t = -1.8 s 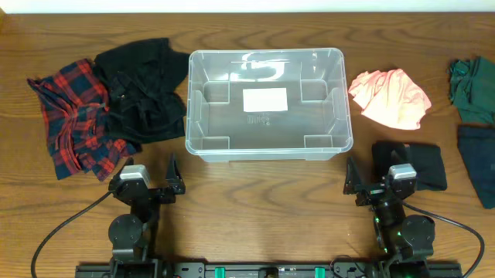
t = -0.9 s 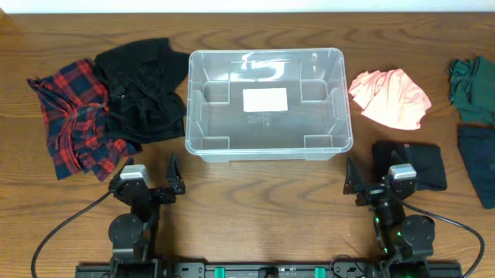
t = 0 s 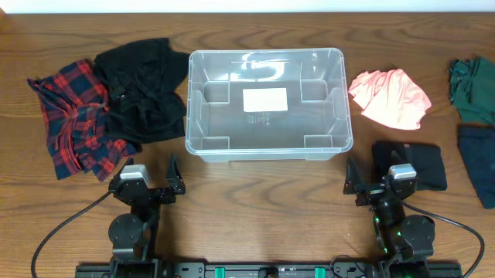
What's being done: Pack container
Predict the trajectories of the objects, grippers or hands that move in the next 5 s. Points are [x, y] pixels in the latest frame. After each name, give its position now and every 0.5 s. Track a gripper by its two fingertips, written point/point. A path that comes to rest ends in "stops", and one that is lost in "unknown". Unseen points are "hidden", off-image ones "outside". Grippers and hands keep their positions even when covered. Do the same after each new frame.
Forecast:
pink cloth: [391, 98] [391, 98] [391, 98] [391, 98] [391, 98] [391, 98] [391, 98] [390, 98] [383, 95] [388, 80] [354, 67]
robot's right gripper: [349, 157]/[390, 153] [357, 150]/[401, 146] [352, 153]/[394, 148] [358, 122]/[404, 118] [370, 72]/[412, 73] [417, 62]/[457, 72] [416, 93]/[441, 111] [403, 105]/[425, 125] [405, 104]/[408, 107] [405, 91]/[405, 91] [400, 27]/[400, 27]

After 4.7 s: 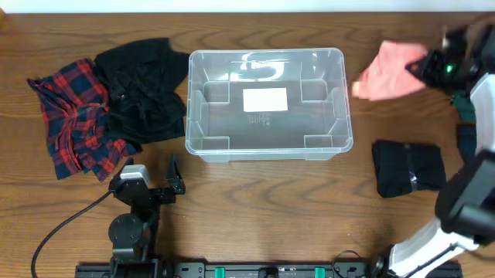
pink cloth: [393, 72] [328, 64] [263, 56] [224, 68] [225, 79] [245, 95] [250, 97] stops
robot's right gripper: [410, 61]/[410, 61] [374, 23]/[374, 23] [270, 36]/[270, 36] [226, 64]/[226, 64] [216, 70]/[238, 70] [242, 80]/[268, 73] [256, 79]/[278, 70] [267, 83]/[275, 80] [247, 93]/[256, 90] [242, 97]/[260, 91] [356, 20]/[392, 24]

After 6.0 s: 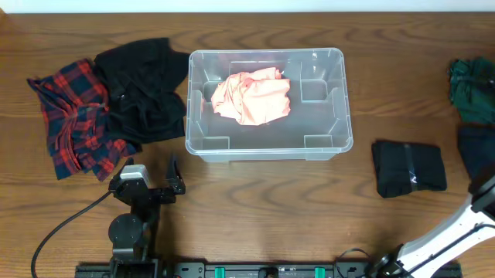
folded green garment: [474, 90] [474, 90] [473, 88] [470, 83] [434, 69] [351, 43] [300, 58] [301, 80] [301, 89] stops
robot's right gripper: [485, 86]/outside outside [488, 96]/outside [486, 96]/[486, 97] outside [383, 20]/[384, 19] [318, 67]/[318, 66] [313, 79]/[322, 60] [306, 72]/[328, 46] [300, 66]/[300, 66] [299, 81]/[299, 81]

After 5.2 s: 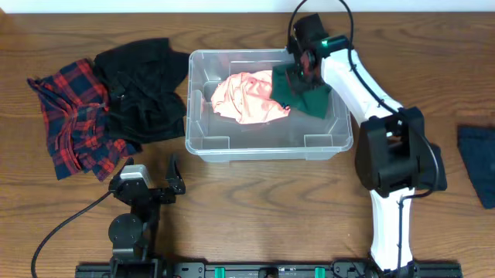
folded black garment with tape band: [408, 168] [408, 168] [408, 168] [408, 168] [408, 168] [408, 168] [408, 168] [408, 169] [406, 168] [416, 150] [404, 107]
robot's right gripper: [299, 83]/[299, 83] [300, 82]/[300, 82] [305, 67]/[346, 58] [398, 97]/[443, 118] [458, 133]/[491, 171] [420, 161]/[445, 195] [421, 169]/[440, 200] [426, 170]/[438, 187] [431, 176]/[431, 176] [446, 141]/[446, 142] [436, 102]/[436, 102]

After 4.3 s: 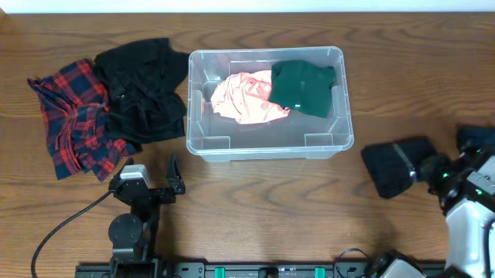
folded black garment with tape band: [401, 166] [422, 125] [369, 88] [296, 83] [257, 96] [244, 117] [241, 121] stops
robot's right gripper: [429, 161]/[430, 161] [451, 120]/[452, 120] [386, 77]/[386, 77] [303, 76]/[304, 76] [266, 89]/[266, 89] [239, 97]/[252, 113] [220, 90]/[256, 95] [247, 101]/[273, 84] [255, 117]/[275, 101] [262, 119]/[269, 114] [262, 123]/[262, 123]

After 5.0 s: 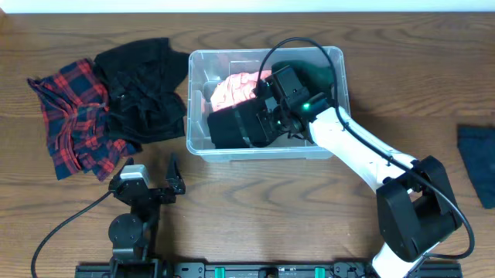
robot's right gripper: [262, 123]/[262, 123] [249, 132]/[263, 130] [256, 94]/[292, 87] [392, 94]/[433, 114] [479, 129]/outside [486, 150]/outside [489, 158]/outside outside [485, 150]/outside [487, 158]/outside [478, 157]/outside

